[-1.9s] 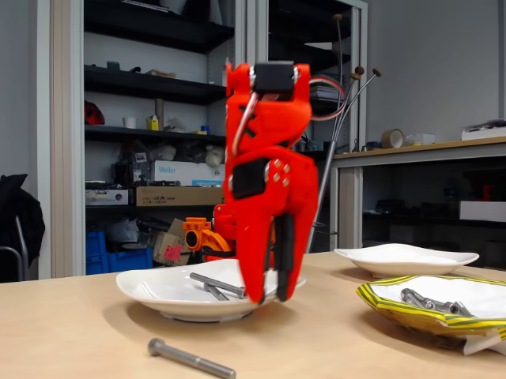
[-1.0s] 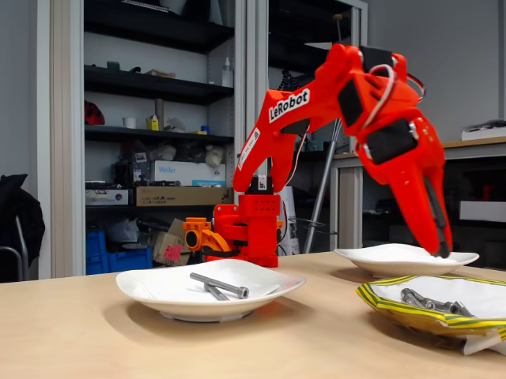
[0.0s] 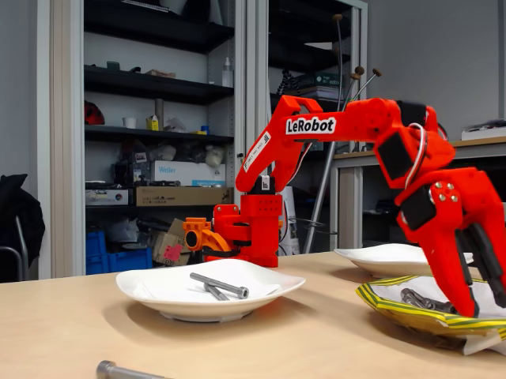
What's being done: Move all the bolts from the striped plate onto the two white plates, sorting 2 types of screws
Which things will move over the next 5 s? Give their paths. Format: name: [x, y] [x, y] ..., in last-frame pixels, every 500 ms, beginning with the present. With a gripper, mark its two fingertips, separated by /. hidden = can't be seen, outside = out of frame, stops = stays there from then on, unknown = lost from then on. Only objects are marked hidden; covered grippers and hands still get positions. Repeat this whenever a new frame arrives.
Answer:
long steel bolt: [141, 377] [202, 355] [250, 343] [287, 336] [304, 334] [300, 334] [280, 336] [245, 343] [206, 353] [171, 365] [147, 375]
long steel bolt: [443, 309] [444, 309] [458, 312] [432, 289] [349, 236] [262, 221] [237, 261] [237, 281] stops
short steel bolt: [418, 298] [418, 298] [418, 298] [423, 303] [431, 304] stops
short steel bolt: [415, 302] [415, 302] [415, 302] [413, 304] [427, 305] [437, 306] stops
gripper: [504, 309]/[484, 315] [481, 316]/[460, 322] [491, 324]/[481, 326] [468, 296]/[467, 296] [380, 238]/[379, 237] [259, 196]/[259, 196] [235, 251]/[227, 251] [252, 265]/[236, 265] [249, 310]/[233, 309] [199, 331]/[182, 329] [219, 315]/[206, 315]

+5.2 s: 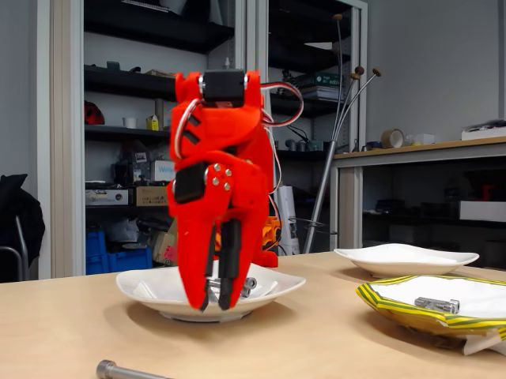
long steel bolt: [141, 377] [134, 377] [147, 375] [162, 370] [189, 360] [220, 349] [247, 342] [259, 340] [267, 338] [273, 337] [272, 337]
short steel bolt: [434, 304] [434, 304] [434, 304] [434, 304] [437, 305] [438, 306] [431, 306] [433, 278] [425, 245] [414, 223] [403, 244]
short steel bolt: [437, 306] [437, 306] [437, 306] [437, 306] [437, 306] [436, 307] [427, 304] stops
gripper: [224, 311]/[211, 311] [317, 269]/[306, 267] [455, 260]/[443, 260] [463, 283]/[446, 286] [472, 328]/[454, 333] [449, 328]/[433, 332] [427, 317]/[425, 318] [424, 281]/[424, 281] [444, 258]/[444, 258] [408, 222]/[408, 222] [420, 219]/[409, 222]

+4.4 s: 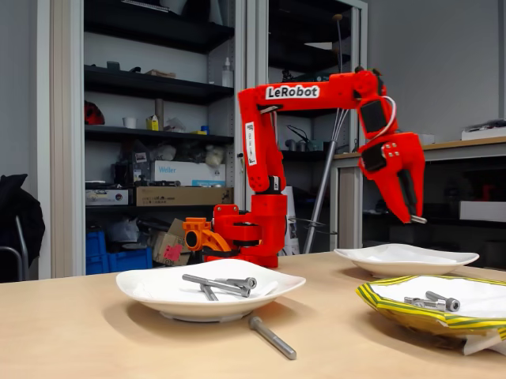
short steel bolt: [416, 219] [405, 240] [395, 261] stops
short steel bolt: [443, 301] [443, 301] [443, 301] [444, 302] [444, 302] [447, 297] [442, 275] [426, 237] [402, 243] [391, 258] [391, 258]
short steel bolt: [425, 303] [425, 303] [425, 303] [425, 303] [423, 304] [427, 302] [426, 299] [435, 304] [439, 307] stops
gripper: [419, 223]/[419, 223] [415, 222]/[405, 226] [441, 252]/[428, 254] [454, 300]/[438, 304] [463, 307]/[451, 310] [452, 304]/[448, 305] [437, 281]/[437, 281] [428, 217]/[428, 217] [418, 228]/[407, 232] [447, 256]/[435, 256] [461, 307]/[443, 312]

